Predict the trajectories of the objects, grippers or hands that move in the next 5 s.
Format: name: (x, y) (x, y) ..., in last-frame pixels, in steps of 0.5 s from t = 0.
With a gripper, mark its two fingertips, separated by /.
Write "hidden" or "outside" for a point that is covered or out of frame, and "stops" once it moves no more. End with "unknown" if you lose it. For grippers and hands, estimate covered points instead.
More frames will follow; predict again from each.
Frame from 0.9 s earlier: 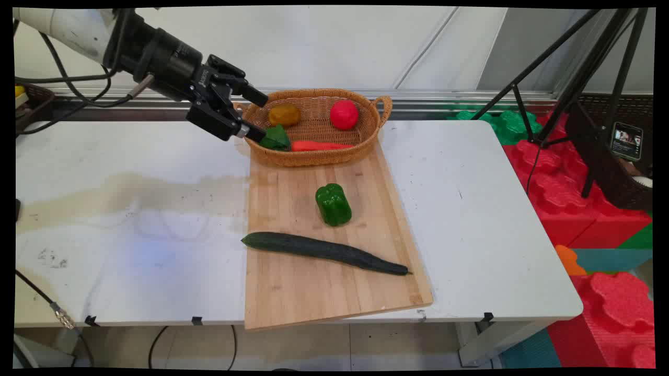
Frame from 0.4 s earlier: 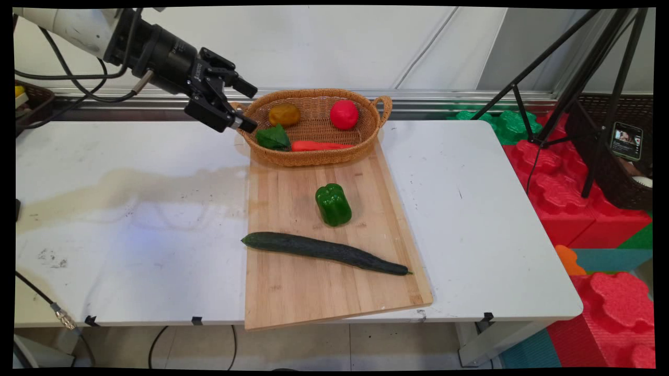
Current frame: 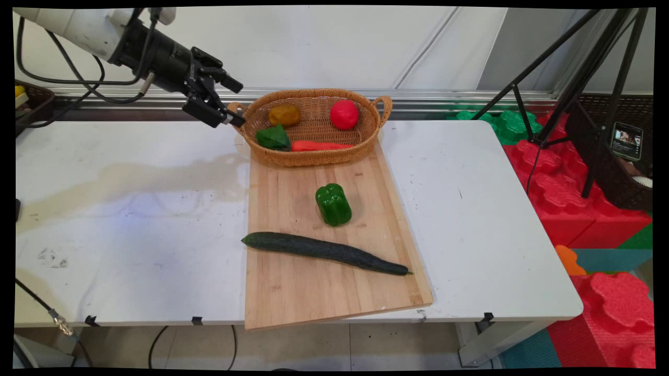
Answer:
brown potato: (284, 115) (284, 115) (284, 115) (284, 115) (284, 115) (284, 115) (287, 115) (287, 115) (289, 112) (284, 102) (278, 101)
black two-finger gripper: (243, 122)/(240, 88) (244, 114)/(238, 83) (261, 109)/(251, 79) (276, 116)/(265, 90) (286, 122)/(275, 98) (292, 127)/(282, 104) (296, 126)/(285, 104) (297, 125)/(287, 104) (297, 122)/(289, 104) (292, 112)/(283, 94) (286, 113)/(276, 91)

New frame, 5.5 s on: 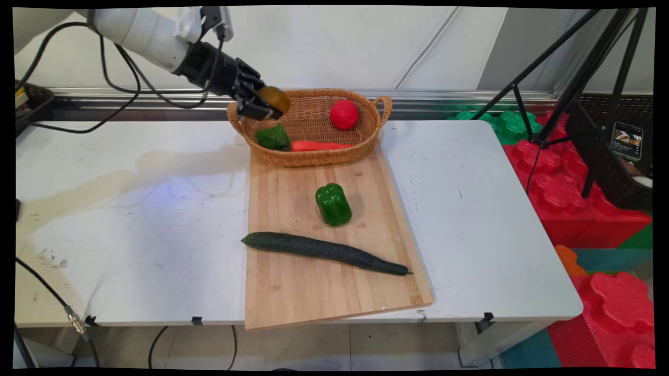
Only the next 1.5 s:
brown potato: (272, 101) (271, 130) (275, 160) (282, 189)
black two-finger gripper: (279, 115)/(270, 90) (274, 146)/(268, 118) (278, 175)/(273, 148) (286, 203)/(281, 178)

